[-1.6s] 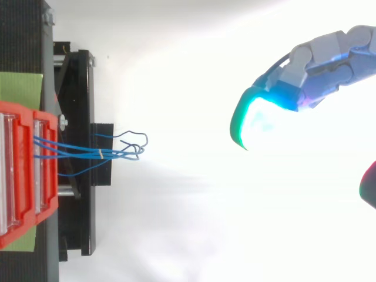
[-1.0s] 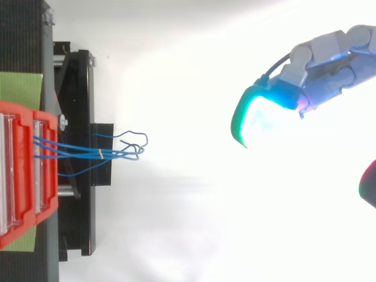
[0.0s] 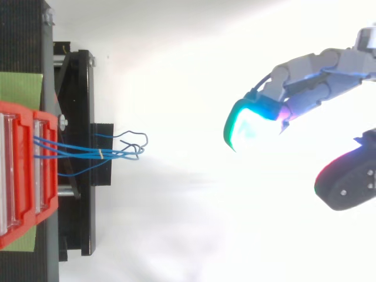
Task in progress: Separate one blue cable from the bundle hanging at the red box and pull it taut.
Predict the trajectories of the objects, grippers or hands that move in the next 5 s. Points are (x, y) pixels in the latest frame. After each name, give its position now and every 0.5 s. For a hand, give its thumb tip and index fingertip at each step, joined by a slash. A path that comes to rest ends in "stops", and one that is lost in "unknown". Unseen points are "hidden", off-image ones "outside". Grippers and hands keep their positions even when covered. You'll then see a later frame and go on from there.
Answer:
blue cable bundle: (94, 153) (94, 153) (94, 153) (94, 153) (94, 153) (94, 153) (93, 161) (93, 154) (96, 166) (97, 168) (100, 177)
five-fingered robot hand: (316, 190)/(237, 150) (271, 163)/(205, 134) (229, 141)/(174, 121) (194, 141)/(150, 116) (160, 140)/(126, 112) (140, 172)/(112, 146) (136, 194)/(102, 168) (122, 195)/(89, 166) (120, 223)/(85, 190) (115, 215)/(94, 196) (109, 223)/(92, 214)

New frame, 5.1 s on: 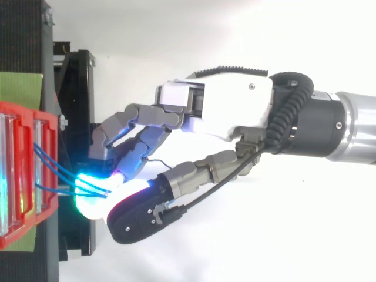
blue cable bundle: (101, 179) (105, 179) (109, 179) (113, 178) (112, 171) (111, 165) (111, 160) (112, 159) (113, 157) stops
five-fingered robot hand: (107, 226)/(91, 219) (122, 234)/(104, 217) (136, 242)/(117, 216) (147, 244)/(127, 213) (143, 224)/(128, 203) (138, 205)/(129, 193) (136, 192)/(130, 184) (136, 184)/(130, 181) (133, 179)/(130, 177) (134, 165)/(130, 176) (132, 165)/(130, 174)

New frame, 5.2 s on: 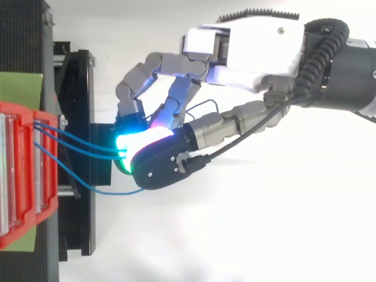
blue cable bundle: (116, 156) (112, 164) (113, 164) (114, 161) (115, 157) (117, 150) (117, 150) (115, 149) (115, 152) stops
five-fingered robot hand: (131, 172)/(130, 173) (144, 190)/(130, 172) (144, 185)/(128, 167) (140, 174)/(124, 161) (138, 172)/(121, 160) (132, 172)/(120, 162) (131, 170)/(120, 163) (130, 171)/(120, 163) (138, 184)/(123, 164) (137, 176)/(125, 164) (130, 168)/(125, 164)

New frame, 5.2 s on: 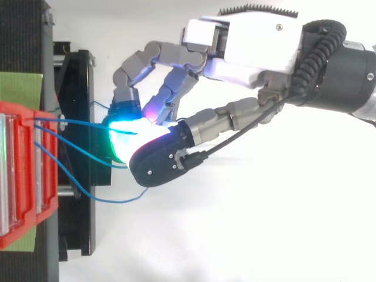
blue cable bundle: (115, 153) (115, 148) (116, 141) (115, 143) stops
five-fingered robot hand: (129, 170)/(125, 164) (131, 136)/(126, 146) (136, 127)/(127, 128) (128, 99)/(128, 123) (129, 111)/(127, 124) (132, 120)/(127, 127) (132, 120)/(126, 127) (131, 126)/(125, 132) (132, 138)/(123, 138) (130, 139)/(123, 139) (128, 137)/(122, 140)

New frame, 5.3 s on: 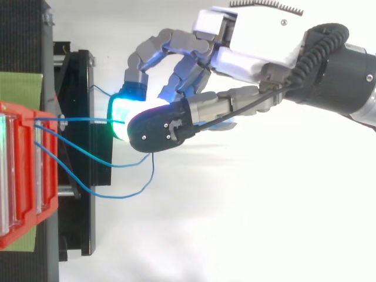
five-fingered robot hand: (127, 136)/(122, 140) (127, 151)/(122, 153) (127, 155)/(125, 154) (129, 157)/(125, 155) (129, 160)/(125, 155) (129, 163)/(125, 157) (132, 168)/(126, 161) (135, 174)/(128, 164) (139, 179)/(131, 167) (136, 179)/(131, 168) (135, 179)/(131, 170)

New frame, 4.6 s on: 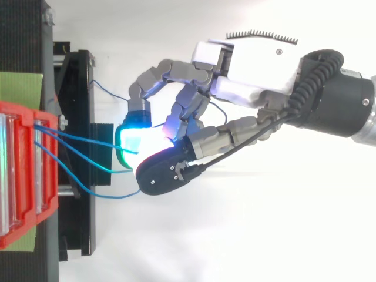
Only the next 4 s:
robot's hand: (178, 165) (180, 166) (180, 166) (180, 166) (180, 166) (200, 137) stops

